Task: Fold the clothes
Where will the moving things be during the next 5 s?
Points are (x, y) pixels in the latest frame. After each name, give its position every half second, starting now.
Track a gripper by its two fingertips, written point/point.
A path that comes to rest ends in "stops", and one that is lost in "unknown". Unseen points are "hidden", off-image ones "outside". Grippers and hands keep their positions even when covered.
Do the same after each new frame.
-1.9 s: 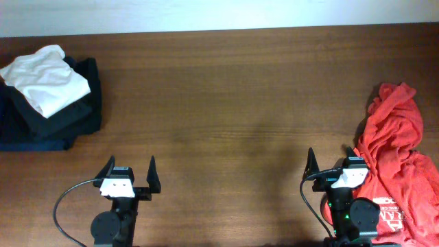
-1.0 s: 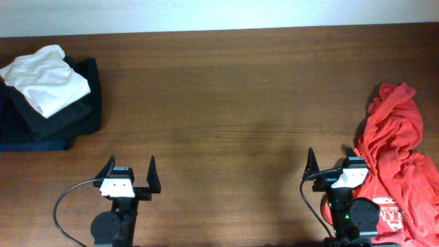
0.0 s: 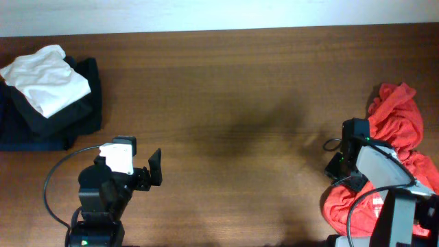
red T-shirt with white lettering: (392, 174) (285, 150) (285, 150) (276, 143) (247, 132) (218, 120) (206, 125) (195, 128) (199, 125) (202, 128) (202, 123)
robot's left gripper: (121, 149)/(157, 150) (122, 143)/(158, 144) (194, 151)/(216, 152) (171, 106)/(171, 106) (185, 181)/(210, 169) (137, 168)/(165, 150) (161, 169)/(161, 169) (116, 164)/(116, 164) (115, 162)/(115, 162) stops
robot's right gripper: (337, 178)/(348, 185) (216, 128)/(242, 119) (318, 153)/(352, 165) (321, 152)/(355, 165) (314, 146)/(345, 158) (313, 149)/(345, 161) (312, 149)/(344, 161) (286, 148)/(287, 148) (303, 110)/(330, 116) (291, 133)/(292, 133) (308, 132)/(330, 138)

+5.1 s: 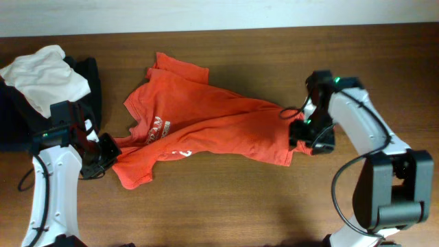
red T-shirt with white lettering: (202, 122) (202, 122) (230, 109) (231, 101) (240, 74) (247, 126) (247, 114) (247, 114) (238, 119) (233, 125) (239, 128)
robot's left gripper: (115, 159)/(115, 159) (115, 159)/(115, 159) (101, 88)/(101, 88) (101, 17)/(101, 17) (143, 73)/(143, 73) (153, 181)/(153, 181) (164, 121)/(165, 121) (135, 154)/(160, 149) (97, 154)/(107, 152) (102, 151)/(114, 148) (114, 152)/(114, 152)
robot's right gripper: (294, 146)/(315, 150) (280, 160)/(280, 160) (367, 98)/(367, 98) (391, 38)/(391, 38) (384, 87)/(385, 87) (377, 177)/(377, 177) (355, 132)/(356, 132) (338, 155)/(341, 157) (349, 163)/(349, 163) (316, 163)/(334, 169) (363, 167)/(364, 167)

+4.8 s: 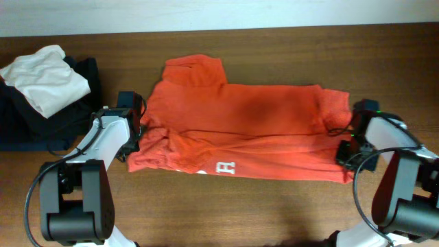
red T-shirt with white lettering: (238, 128) (240, 129) (242, 130) (244, 131) (244, 131) (244, 131) (244, 131) (245, 132) (249, 140) (250, 145) (250, 148)
robot's left gripper: (107, 151)/(112, 150) (151, 162)/(159, 160) (146, 177)/(157, 175) (111, 166)/(122, 164) (201, 163)/(215, 169) (197, 164)/(209, 172) (224, 146)/(224, 146) (154, 138)/(169, 137) (142, 190)/(157, 183) (156, 82)/(179, 80) (180, 82)/(180, 82)
robot's right gripper: (349, 170)/(350, 170) (363, 167)/(363, 167) (362, 167)/(363, 167) (359, 166)/(359, 166) (359, 166)/(361, 167) (359, 166)/(361, 167) (359, 166)/(361, 167) (357, 168)/(357, 168) (366, 180)/(368, 181) (360, 149)/(391, 169) (353, 120)/(379, 137)

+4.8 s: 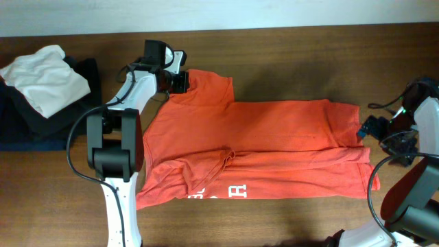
red T-shirt with white lettering: (250, 145) (250, 153) (251, 161) (252, 169) (252, 172) (252, 172) (258, 169) (262, 165) (244, 168) (237, 169) (237, 169)
robot's left gripper: (187, 84)/(188, 84) (176, 87)/(176, 87) (168, 91)/(168, 91) (155, 133)/(155, 133) (161, 185)/(161, 185) (165, 149)/(168, 148) (165, 137)/(168, 137) (161, 132)/(164, 132) (159, 133)/(166, 132) (159, 133)/(167, 132) (156, 171)/(173, 168)
robot's right gripper: (359, 142)/(389, 163) (340, 98)/(364, 109) (352, 112)/(352, 112) (377, 150)/(377, 150) (384, 171)/(388, 173) (359, 164)/(383, 177) (356, 172)/(360, 174) (357, 133)/(358, 133) (282, 153)/(283, 153) (260, 157)/(274, 155) (293, 144)/(311, 146)

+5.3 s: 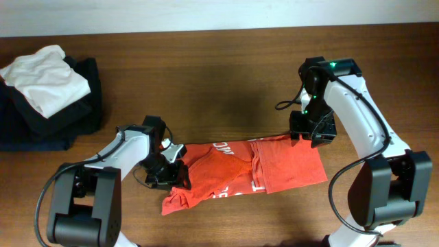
red T-shirt with white lettering: (237, 169) (239, 169) (191, 155) (217, 163) (226, 163) (226, 163) (225, 159) stops
robot's left gripper: (174, 187)/(189, 186) (164, 180)/(183, 179) (129, 137)/(129, 137) (224, 157)/(224, 157) (238, 154)/(238, 154) (242, 155)/(243, 155) (176, 111)/(193, 113) (174, 140)/(189, 137) stops
robot's right gripper: (293, 144)/(311, 146) (293, 145)/(311, 147) (312, 142)/(332, 144) (317, 141)/(338, 145) (312, 146)/(325, 149) (261, 163)/(270, 165) (285, 132)/(301, 133) (234, 160)/(249, 148) (244, 154)/(244, 154) (235, 158)/(260, 158) (226, 166)/(240, 168)

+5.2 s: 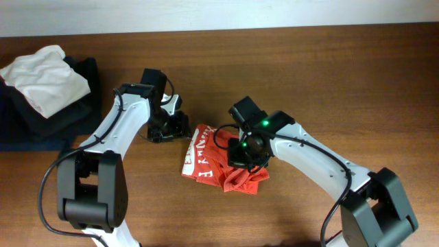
red T-shirt with white lettering: (225, 159) (225, 159) (230, 160) (237, 162) (237, 162) (237, 162) (237, 162) (237, 162) (238, 164) stops
robot's left gripper: (173, 138)/(190, 135) (173, 138)/(190, 135) (174, 139)/(191, 136) (194, 142)/(211, 143) (194, 142)/(211, 143) (194, 143)/(211, 144) (194, 143)/(211, 144) (194, 144)/(211, 145) (194, 144)/(211, 145) (193, 139)/(210, 140) (201, 128)/(220, 132)
robot's right gripper: (234, 165)/(234, 165) (262, 147)/(274, 151) (253, 152)/(254, 152) (288, 158)/(306, 162) (227, 201)/(245, 197) (263, 204)/(263, 204) (241, 196)/(250, 196) (261, 195)/(270, 196) (238, 192)/(242, 192) (268, 191)/(275, 191) (262, 183)/(268, 183)

